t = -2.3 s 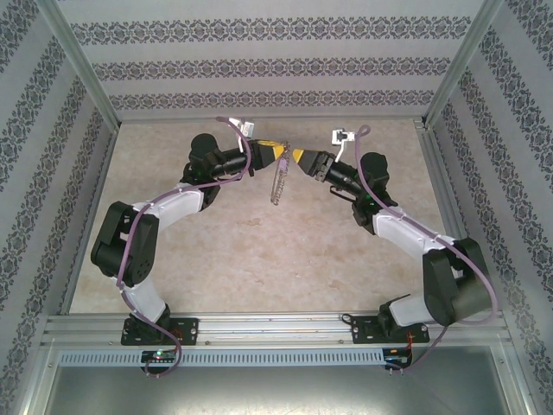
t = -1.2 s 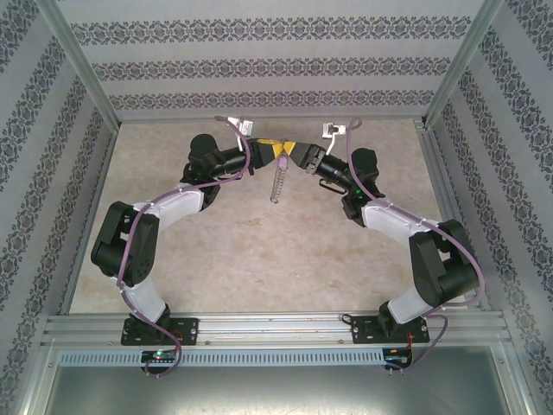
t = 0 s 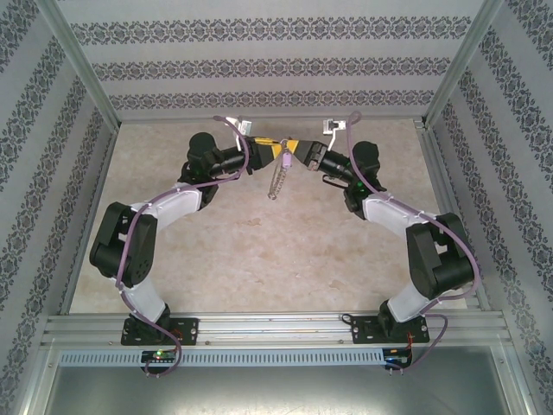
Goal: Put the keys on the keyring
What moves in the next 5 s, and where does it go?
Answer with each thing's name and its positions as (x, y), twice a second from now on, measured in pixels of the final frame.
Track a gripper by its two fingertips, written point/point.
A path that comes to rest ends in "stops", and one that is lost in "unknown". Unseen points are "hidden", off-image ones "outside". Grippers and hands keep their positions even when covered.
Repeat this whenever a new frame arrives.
robot's right gripper: (289, 143)/(289, 143) (294, 141)/(294, 141) (291, 150)/(291, 150) (288, 152)/(288, 152) (287, 152)/(287, 152) (287, 152)/(287, 152) (286, 153)/(286, 153) (285, 152)/(285, 152) (293, 152)/(294, 151) (292, 160)/(294, 159) (287, 162)/(288, 161)

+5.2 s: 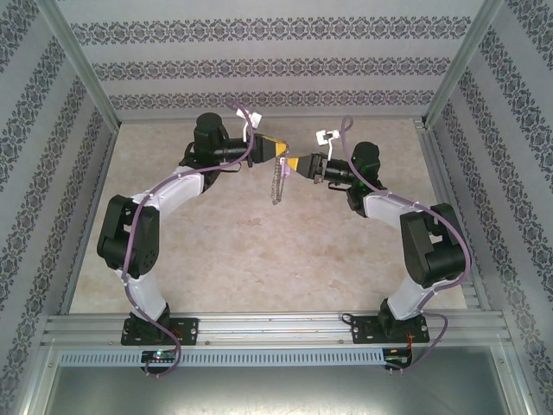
robot's right gripper: (288, 162)/(288, 162) (284, 165)/(284, 165) (277, 163)/(277, 163) (285, 170)/(286, 169) (296, 165)/(300, 164) (295, 154)/(299, 154) (295, 151)/(300, 151) (289, 153)/(293, 154) (286, 151)/(289, 151) (283, 151)/(285, 151) (284, 151)/(284, 151)

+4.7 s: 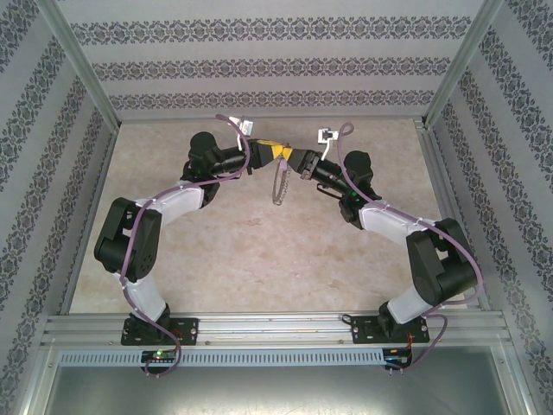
robot's left gripper: (281, 148)/(281, 148) (281, 147)/(282, 149) (279, 146)/(281, 149) (274, 143)/(277, 148) (277, 150)/(279, 153) (281, 156)/(282, 159) stops

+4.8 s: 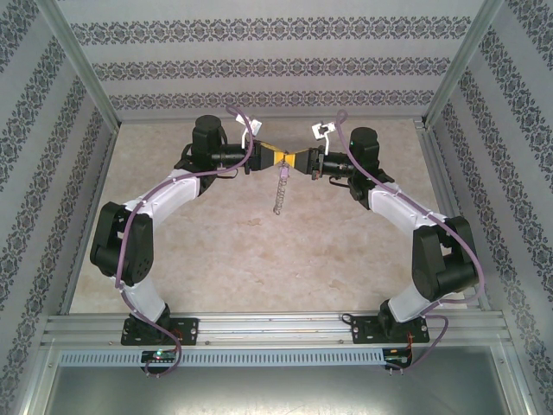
robot's right gripper: (287, 158)/(287, 158) (287, 158)/(287, 158) (294, 153)/(297, 151) (299, 169)/(304, 167) (291, 174)/(296, 171) (284, 172)/(287, 169) (281, 174)/(285, 171) (282, 173)/(282, 172) (287, 178)/(287, 178) stops

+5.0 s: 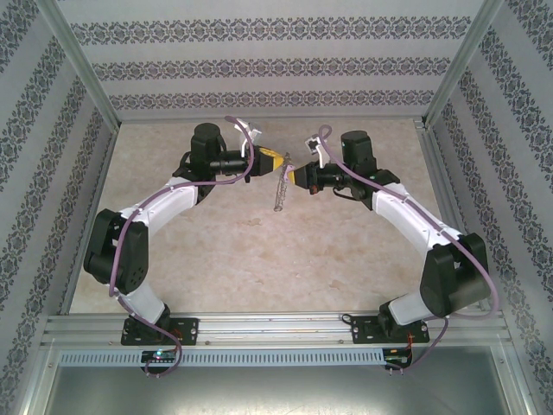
large metal keyring plate with small rings: (283, 182) (283, 187) (283, 188) (284, 183) (285, 184) (283, 184) (283, 185) (287, 183) (286, 175) (282, 162) (276, 141)
key with purple tag: (289, 171) (289, 167) (289, 164) (289, 160) (289, 163) (289, 161) (289, 160) (291, 158) (293, 154) (292, 141) (290, 127)
robot's left gripper: (282, 160)/(282, 160) (282, 161)/(282, 161) (282, 161)/(282, 161) (282, 161)/(282, 161) (282, 161)/(282, 161) (282, 161)/(282, 161) (282, 161)/(282, 161) (279, 156)/(282, 162) (271, 154)/(277, 160) (253, 148)/(270, 160) (241, 141)/(261, 153)
robot's right gripper: (289, 176)/(289, 176) (290, 172)/(290, 172) (289, 170)/(289, 169) (290, 165)/(290, 165) (290, 168)/(291, 168) (291, 171)/(291, 171) (290, 164)/(290, 164) (292, 163)/(293, 162) (296, 161)/(296, 160) (293, 144)/(293, 144) (288, 129)/(288, 129)

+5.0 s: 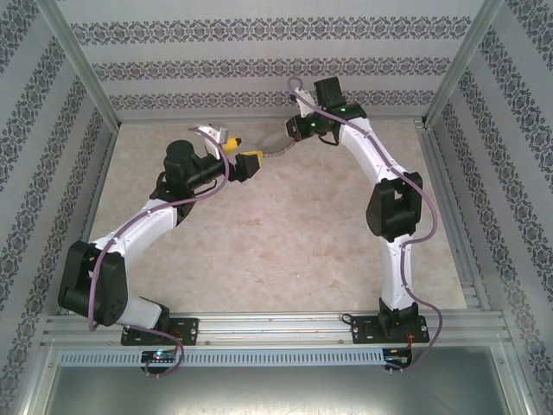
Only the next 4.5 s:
large metal keyring plate with small rings: (276, 141) (276, 154) (270, 170) (270, 177) stops
key with purple tag: (290, 127) (285, 170) (278, 195) (269, 207) stops
robot's left gripper: (241, 141)/(261, 153) (240, 142)/(260, 154) (240, 143)/(260, 155) (240, 143)/(260, 155) (240, 143)/(260, 155) (221, 153)/(247, 163) (171, 176)/(203, 180) (169, 205)/(199, 208) (168, 192)/(198, 195) (164, 190)/(194, 191)
robot's right gripper: (288, 130)/(288, 129) (283, 170)/(283, 170) (276, 194)/(277, 194) (265, 208)/(271, 208) (267, 207)/(283, 207) (327, 166)/(354, 172) (359, 168)/(390, 172) (355, 181)/(386, 181) (358, 194)/(387, 195) (357, 190)/(386, 190)

